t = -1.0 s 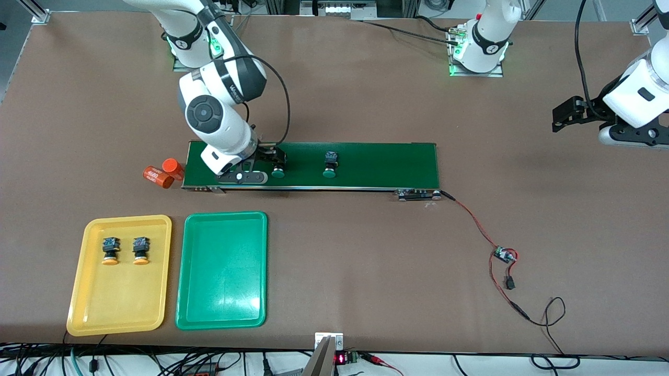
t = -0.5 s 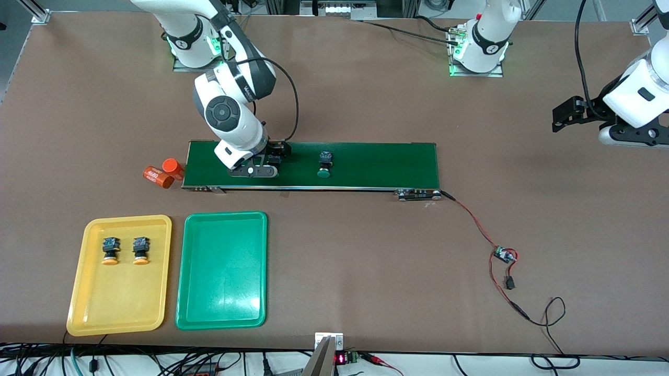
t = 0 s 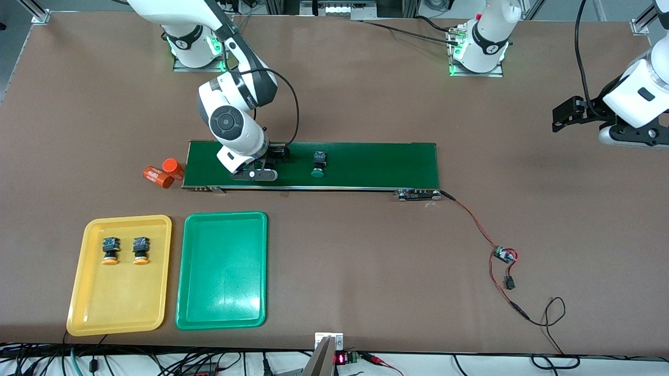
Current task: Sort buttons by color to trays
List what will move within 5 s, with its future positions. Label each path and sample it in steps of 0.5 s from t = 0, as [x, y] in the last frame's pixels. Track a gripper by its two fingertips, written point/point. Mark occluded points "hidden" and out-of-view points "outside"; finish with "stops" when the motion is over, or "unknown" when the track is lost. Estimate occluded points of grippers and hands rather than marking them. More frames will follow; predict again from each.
green push button: [319, 164] [313, 164] [307, 164] [301, 164] [294, 164] [288, 164] [281, 164] [275, 164] hidden hidden hidden
robot's right gripper: [255, 158]/[281, 158] [261, 160]/[273, 160] [252, 175]/[264, 176] [217, 209]/[230, 209] [206, 235]/[218, 234] [200, 244]/[221, 242] [197, 226]/[226, 224] [229, 180]/[258, 181] [249, 162]/[278, 166] [248, 158]/[275, 162] [255, 162]/[266, 164]

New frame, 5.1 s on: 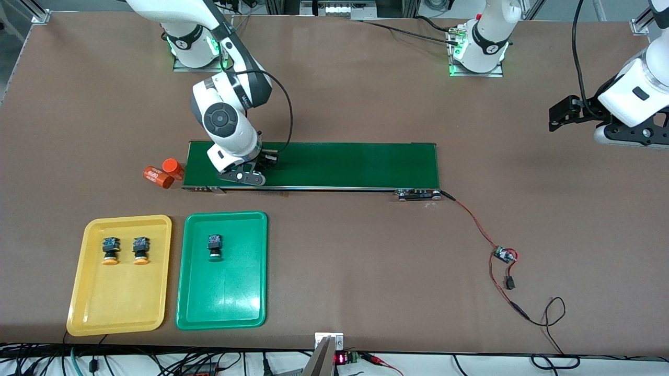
robot's right gripper: [254, 164]/[266, 166] [239, 199]/[252, 200] [230, 229]/[243, 229] [230, 243]/[242, 242] [226, 245]/[246, 243] [198, 233]/[230, 232] [109, 196]/[147, 200] [14, 166]/[55, 169] [18, 150]/[61, 152] [23, 147]/[65, 149] [21, 129]/[63, 131]

